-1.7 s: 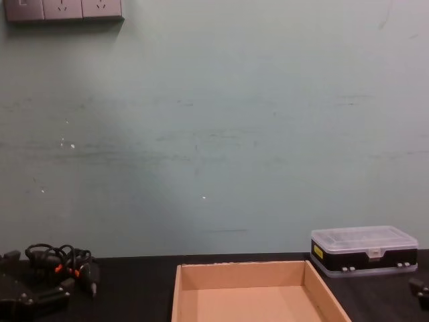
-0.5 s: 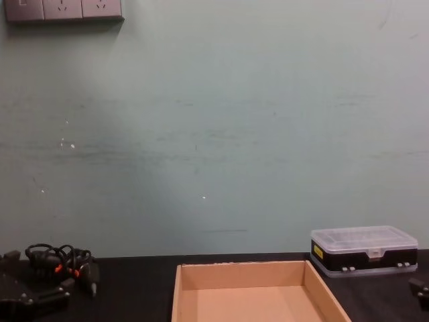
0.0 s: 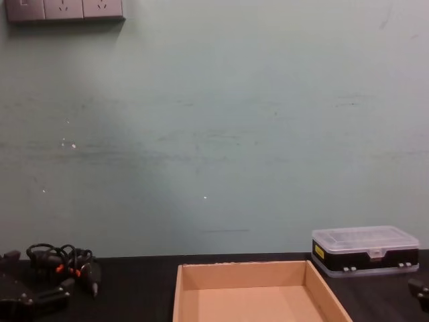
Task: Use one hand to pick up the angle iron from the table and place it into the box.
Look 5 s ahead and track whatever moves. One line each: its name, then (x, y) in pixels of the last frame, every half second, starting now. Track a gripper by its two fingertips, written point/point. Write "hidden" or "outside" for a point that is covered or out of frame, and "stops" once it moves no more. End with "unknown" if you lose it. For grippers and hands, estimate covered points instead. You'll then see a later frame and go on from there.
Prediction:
silver angle iron: hidden hidden hidden hidden hidden hidden hidden hidden hidden (375, 292) (316, 275)
right gripper: (412, 286)/(428, 262) outside outside outside outside outside outside outside outside (365, 285)/(381, 276) (302, 269)/(316, 261)

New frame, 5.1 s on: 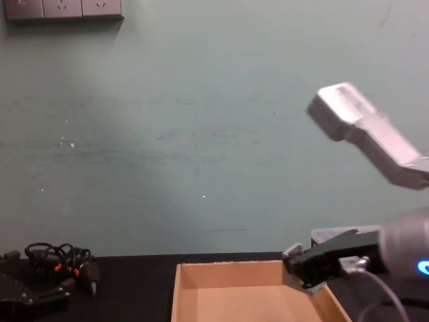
silver angle iron: (301, 271) (291, 280) (280, 304) (278, 310) stops
right gripper: (287, 265)/(300, 258) (276, 274)/(289, 266) (269, 278)/(288, 267) (259, 283)/(294, 264) (258, 283)/(303, 258) (317, 297)/(356, 266) (385, 318)/(417, 290) outside outside outside outside

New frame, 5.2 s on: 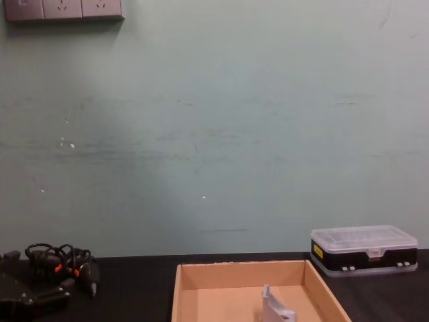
silver angle iron: hidden hidden hidden hidden hidden (296, 291) (302, 302) (309, 314) stops
right gripper: outside outside outside outside outside (287, 286)/(299, 280) (286, 288)/(302, 280) (282, 291)/(309, 278) (279, 294)/(314, 275) (276, 298)/(320, 273) (327, 315)/(364, 297)

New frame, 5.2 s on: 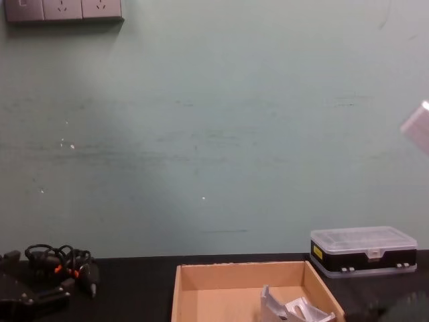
silver angle iron: hidden hidden hidden hidden hidden hidden hidden (231, 304) (228, 301) (232, 305) (240, 314)
right gripper: (347, 321)/(382, 306) outside outside outside outside outside outside (235, 282)/(247, 276) (232, 281)/(243, 274) (235, 285)/(246, 279) (237, 290)/(252, 282)

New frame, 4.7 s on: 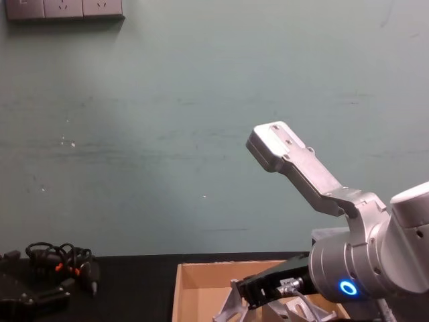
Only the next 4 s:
silver angle iron: (236, 308) (243, 318) stops
right gripper: (239, 288)/(250, 282) (235, 290)/(253, 281) (223, 299)/(260, 278) (217, 298)/(265, 270) (252, 288)/(304, 260) (288, 279)/(343, 250) (301, 273)/(356, 245) stops

